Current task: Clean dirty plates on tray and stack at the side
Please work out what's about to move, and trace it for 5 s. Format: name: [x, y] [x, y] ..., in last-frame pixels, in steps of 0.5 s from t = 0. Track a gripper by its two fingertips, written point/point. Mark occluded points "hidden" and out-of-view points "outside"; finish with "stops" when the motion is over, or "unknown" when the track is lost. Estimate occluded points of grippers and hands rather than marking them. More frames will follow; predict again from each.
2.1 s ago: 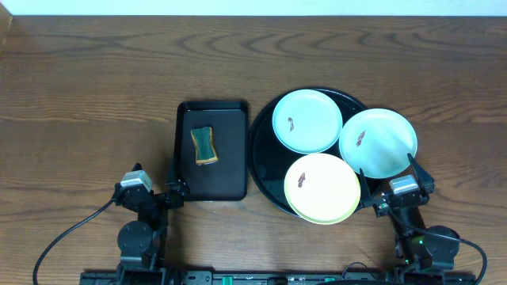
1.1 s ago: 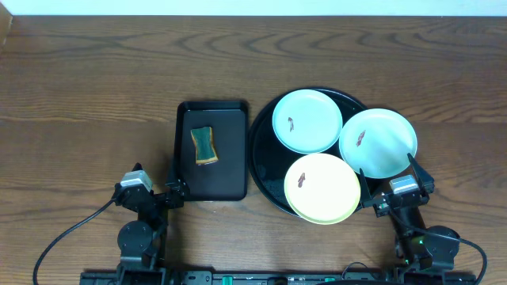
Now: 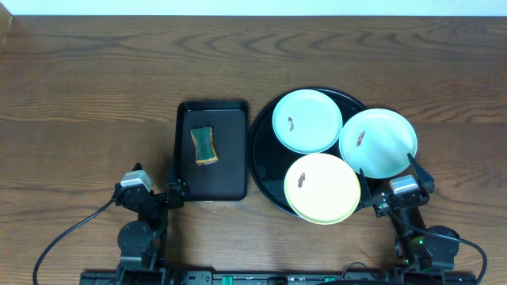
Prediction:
robot's left gripper: [138, 166]/[171, 159] [138, 166]/[171, 159] [143, 164]/[177, 160] [127, 150]/[168, 146] [155, 128]/[192, 124] [167, 138]/[198, 133] [163, 139]/[192, 134] [162, 139]/[192, 134] [163, 139]/[190, 134] [165, 151]/[191, 145] [188, 151]/[213, 149]
robot's right gripper: [362, 169]/[406, 156] [360, 170]/[404, 156] [360, 169]/[404, 155] [373, 133]/[418, 123] [365, 97]/[389, 100] [340, 113]/[352, 113] [335, 123]/[344, 122] [341, 120]/[346, 120] [340, 122]/[340, 122] stops

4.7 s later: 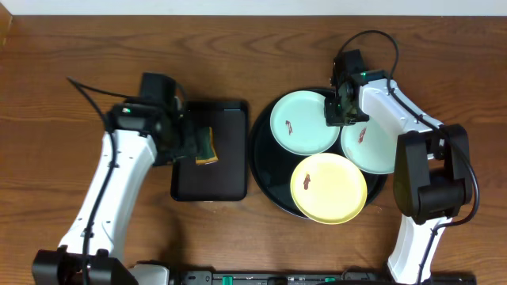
robot's left gripper: [174, 152]/[199, 147] [189, 154]/[213, 152] [193, 151]/[216, 149] [196, 158]/[212, 156] [195, 153]/[216, 151] [195, 145]/[214, 143] [195, 146]/[215, 144] [198, 146]/[212, 144] [190, 136]/[217, 133] [191, 132]/[217, 129] [191, 130]/[218, 126]

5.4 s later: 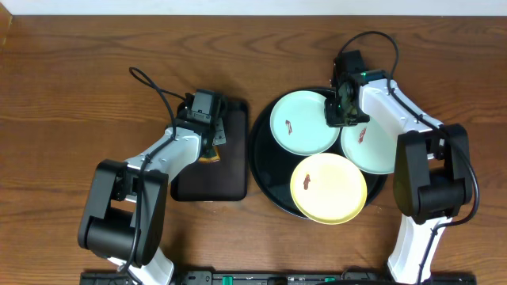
green and yellow sponge: [207, 145] [208, 146] hidden hidden [204, 169] [204, 169] [204, 169] [204, 169] [204, 162] [202, 143] [206, 130]
robot's left gripper: [204, 131]/[206, 131] [189, 148]/[216, 145] [194, 153]/[218, 150] [201, 174]/[203, 174] [189, 164]/[216, 161] [196, 166]/[215, 165] [194, 163]/[211, 162] [195, 165]/[209, 164] [200, 163]/[202, 162] [197, 136]/[198, 136] [200, 121]/[202, 121]

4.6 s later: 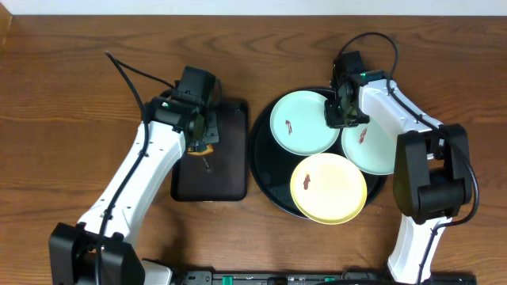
green and yellow sponge: [201, 139] [208, 128] [204, 128] [204, 130] [204, 131] [204, 133] [204, 135] [204, 130] [205, 123] [209, 121] [222, 122]
robot's left gripper: [196, 133]/[197, 133] [198, 120]/[200, 120] [196, 121]/[198, 121] [196, 124]/[197, 124] [195, 125]/[197, 125] [196, 127]/[198, 127] [197, 126]/[198, 126] [197, 123]/[198, 123] [196, 106]/[197, 106] [206, 116]/[208, 117] [215, 112]/[216, 112]

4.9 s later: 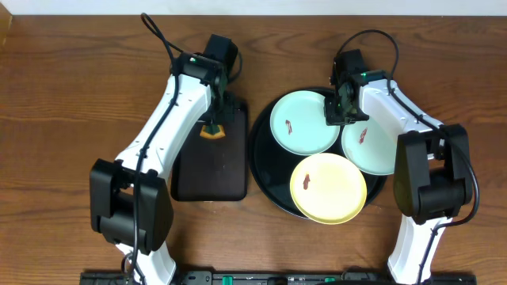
green and yellow sponge: [213, 123] [257, 120] [292, 117] [288, 117] [288, 121] [288, 124] [289, 125] [295, 125] [288, 116] [236, 100] [218, 140]
robot's left gripper: [210, 116]/[212, 116] [251, 98]/[253, 98] [290, 113]/[291, 114] [285, 108]/[287, 109] [284, 115]/[285, 115] [283, 118]/[284, 118] [284, 119]/[286, 120] [296, 121]/[297, 122] [288, 100]/[290, 100] [228, 105]/[230, 105] [215, 137]/[219, 137]

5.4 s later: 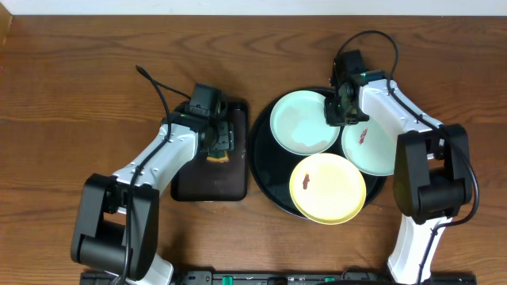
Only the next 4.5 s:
mint green plate: [305, 123] [305, 123] [304, 120] [303, 117] [300, 114] [296, 112] [293, 110] [294, 109] [348, 97] [436, 99]
robot's right gripper: [336, 120]/[340, 119] [336, 119]/[339, 119] [338, 118]/[338, 118] [343, 101]/[343, 101] [328, 101]/[328, 101] [318, 101]/[318, 101] [314, 101]/[314, 101] [330, 111]/[330, 111] [379, 88]/[379, 88] [485, 118]/[485, 118]

